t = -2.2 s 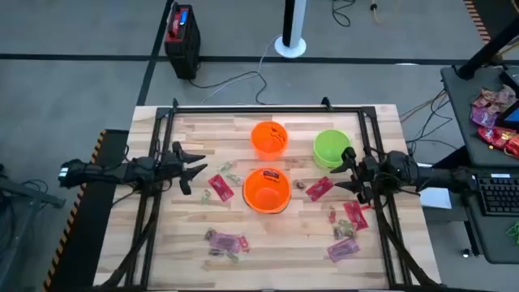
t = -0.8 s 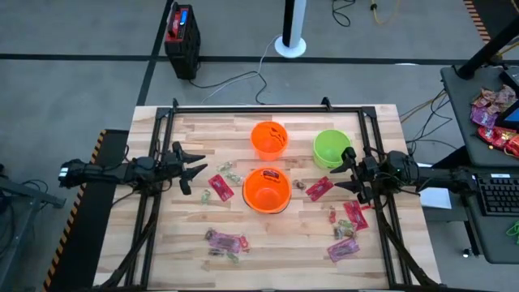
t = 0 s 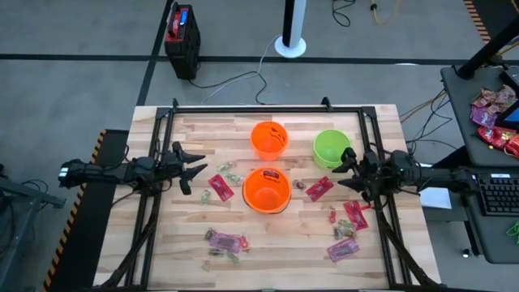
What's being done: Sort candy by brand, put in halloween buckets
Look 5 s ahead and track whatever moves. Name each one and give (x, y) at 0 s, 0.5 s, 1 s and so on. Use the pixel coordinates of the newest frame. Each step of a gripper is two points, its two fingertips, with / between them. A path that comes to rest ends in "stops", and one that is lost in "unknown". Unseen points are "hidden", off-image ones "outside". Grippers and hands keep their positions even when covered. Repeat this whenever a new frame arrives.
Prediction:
robot's left gripper: (206, 158)/(208, 165) (206, 158)/(208, 165) (206, 158)/(207, 165) (205, 156)/(206, 161) (201, 154)/(199, 155) (197, 169)/(199, 174) (206, 162)/(207, 168) (205, 158)/(207, 164) (205, 158)/(208, 164) (209, 161)/(212, 167) (212, 169)/(215, 175)
robot's right gripper: (335, 182)/(330, 173) (328, 169)/(327, 162) (329, 177)/(336, 175) (334, 185)/(341, 178) (321, 188)/(327, 181) (338, 204)/(347, 198) (329, 213)/(338, 209) (328, 213)/(333, 210) (329, 210)/(329, 209) (288, 179)/(289, 179) (269, 182)/(270, 178)

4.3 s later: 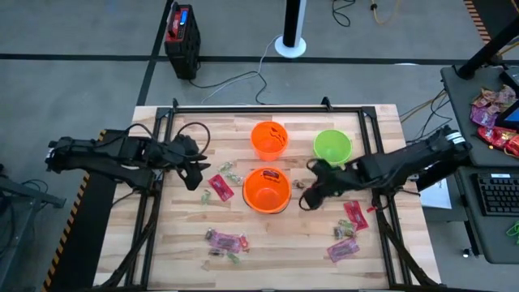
red candy packet: (221, 187) (221, 187) (221, 187) (221, 187) (221, 187) (222, 187) (226, 177) (232, 164) (255, 137) (266, 140) (270, 144)
robot's left gripper: (207, 159)/(210, 165) (212, 168)/(214, 173) (213, 172)/(215, 178) (209, 179)/(213, 184) (210, 176)/(217, 184) (212, 180)/(217, 186) (208, 183)/(208, 183) (220, 166)/(220, 166) (252, 126)/(252, 126) (258, 125)/(259, 127) (248, 126)/(251, 132)
robot's right gripper: (305, 188)/(305, 188) (270, 179)/(271, 178) (268, 181)/(271, 172) (267, 179)/(271, 170) (267, 180)/(271, 171) (267, 179)/(271, 171) (268, 179)/(271, 171) (268, 176)/(271, 167) (277, 167)/(281, 158) (287, 155)/(293, 146) (289, 159)/(294, 151)

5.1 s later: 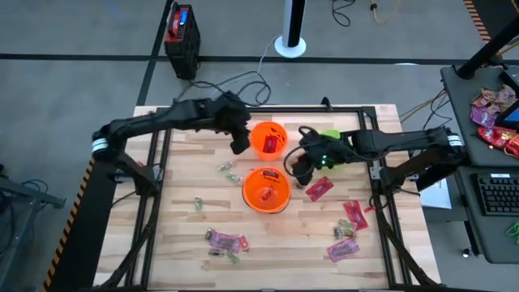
small brown wrapped candy: (299, 185) (299, 185) (299, 185) (299, 185) (299, 185) (299, 185) (301, 183) (309, 168) (316, 150) hidden hidden
robot's left gripper: (246, 125)/(248, 131) (215, 133)/(216, 140) (196, 123)/(197, 130) (198, 120)/(200, 126) (198, 120)/(200, 126) (199, 119)/(202, 125) (200, 119)/(202, 125) (197, 127)/(200, 133) (188, 166)/(193, 168) (184, 192)/(193, 194) (188, 195)/(199, 198)
robot's right gripper: (292, 168)/(298, 162) (313, 196)/(314, 187) (303, 190)/(305, 181) (299, 190)/(302, 182) (300, 188)/(303, 180) (300, 189)/(302, 183) (301, 186)/(301, 185) (307, 174)/(307, 174) (332, 141)/(332, 141) (333, 138)/(338, 136) (324, 136)/(332, 133)

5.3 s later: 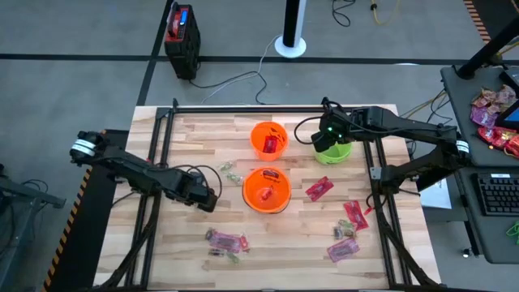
small green wrapped candy: hidden hidden (238, 161) (264, 171) (273, 187) (273, 191) stops
red candy packet: (319, 188) (319, 188) (319, 188) (319, 188) (319, 188) (319, 188) (319, 188) hidden hidden (332, 188) (334, 188)
robot's left gripper: (192, 200)/(202, 204) (198, 203)/(199, 204) (231, 169)/(231, 169) (263, 172)/(263, 173) (267, 174)/(268, 181) (254, 173)/(254, 183) (211, 132)/(213, 142) (206, 127)/(209, 137) (214, 131)/(217, 141) (212, 132)/(215, 142) (198, 162)/(199, 171)
robot's right gripper: (324, 136)/(331, 133) (324, 136)/(331, 133) (319, 130)/(325, 126) (316, 127)/(322, 123) (316, 131)/(322, 127) (321, 164)/(327, 162) (326, 188)/(332, 183) (318, 193)/(323, 188) (317, 196)/(322, 190) (324, 192)/(324, 192) (337, 181)/(337, 181)

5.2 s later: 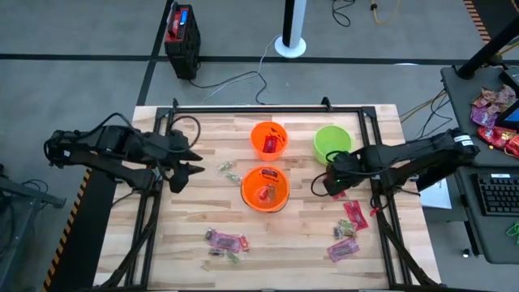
red candy packet: (335, 187) (334, 187) (330, 186) (315, 170) (280, 122) (268, 126) (269, 141) stops
robot's left gripper: (202, 161)/(204, 169) (203, 159)/(204, 166) (197, 162)/(199, 170) (201, 173)/(202, 181) (206, 196)/(207, 203) (195, 215)/(200, 220) (202, 222)/(212, 229) (206, 230)/(215, 237) (208, 232)/(211, 234) (206, 227)/(207, 229) (236, 152)/(237, 154)
robot's right gripper: (341, 184)/(343, 183) (329, 190)/(339, 185) (334, 188)/(335, 188) (312, 172)/(313, 171) (276, 126)/(276, 125) (270, 129)/(273, 126) (269, 130)/(277, 125) (270, 132)/(277, 126) (271, 135)/(277, 128) (273, 136)/(279, 129) (283, 126)/(288, 117)

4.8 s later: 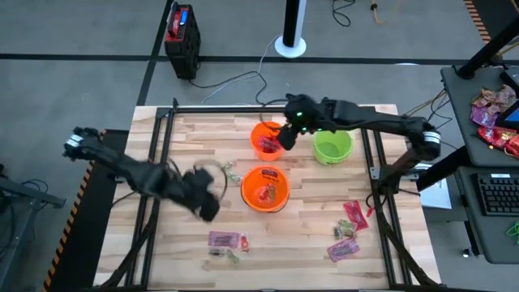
small brown wrapped candy: hidden hidden (276, 116) (278, 114) (279, 114) (290, 110) hidden hidden (328, 151) stops
robot's left gripper: (217, 195)/(219, 196) (256, 119)/(257, 121) (279, 114)/(279, 116) (281, 116)/(281, 118) (282, 116)/(282, 119) (281, 112)/(280, 122) (269, 113)/(271, 122) (264, 119)/(266, 127) (221, 153)/(222, 163) (219, 159)/(221, 168) (219, 166)/(220, 169)
robot's right gripper: (280, 129)/(286, 121) (282, 138)/(283, 127) (277, 127)/(281, 116) (277, 127)/(281, 116) (279, 123)/(279, 121) (286, 118)/(286, 118) (332, 131)/(332, 131) (334, 141)/(337, 140) (326, 140)/(336, 137) stops

